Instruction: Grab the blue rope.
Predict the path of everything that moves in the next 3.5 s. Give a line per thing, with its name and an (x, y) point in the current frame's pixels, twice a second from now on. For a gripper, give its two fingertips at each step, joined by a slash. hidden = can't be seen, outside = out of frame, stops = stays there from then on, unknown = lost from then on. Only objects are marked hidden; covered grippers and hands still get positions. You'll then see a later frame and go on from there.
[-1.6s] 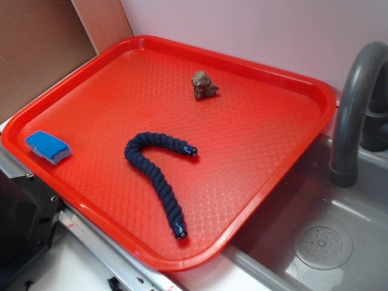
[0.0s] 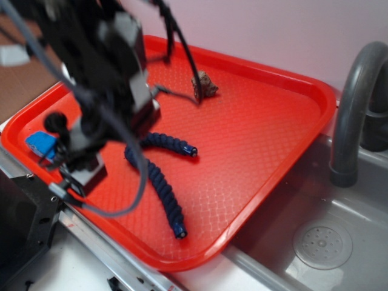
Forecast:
dark blue rope: (159, 172) (159, 172) (159, 172) (159, 172) (161, 171) (161, 161) (141, 120) (127, 53)
black robot gripper: (95, 182)/(150, 122) (112, 187)/(179, 147) (120, 194)/(193, 165) (129, 200)/(198, 168) (147, 198)/(196, 173) (153, 179)/(168, 169) (121, 125)/(131, 114) (120, 52)/(122, 38)

